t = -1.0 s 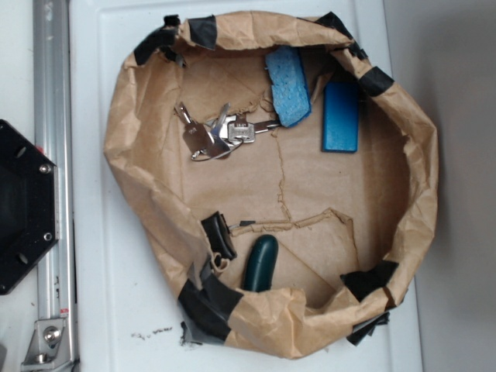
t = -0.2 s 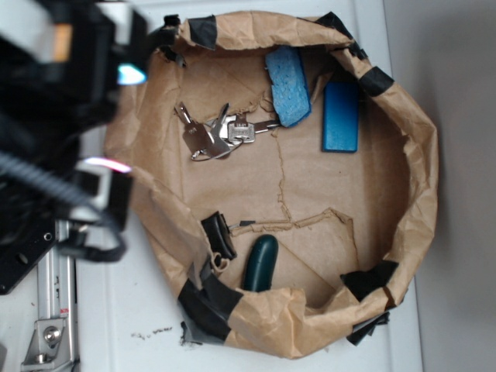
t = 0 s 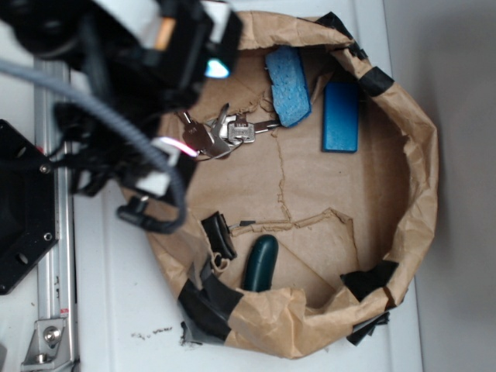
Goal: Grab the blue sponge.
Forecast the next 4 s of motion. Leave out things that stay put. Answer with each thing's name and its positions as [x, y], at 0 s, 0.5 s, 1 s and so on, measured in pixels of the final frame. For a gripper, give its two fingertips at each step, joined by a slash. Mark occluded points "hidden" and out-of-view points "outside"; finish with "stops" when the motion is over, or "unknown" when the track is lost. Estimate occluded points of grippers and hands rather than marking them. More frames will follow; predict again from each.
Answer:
black robot gripper: [228, 72]/[197, 154] [258, 86]/[233, 144] [267, 119]/[245, 159] [274, 96]/[251, 136] [281, 89]/[257, 128] [295, 90]/[268, 127] [301, 92]/[272, 127] [299, 94]/[273, 124] [281, 95]/[261, 116]

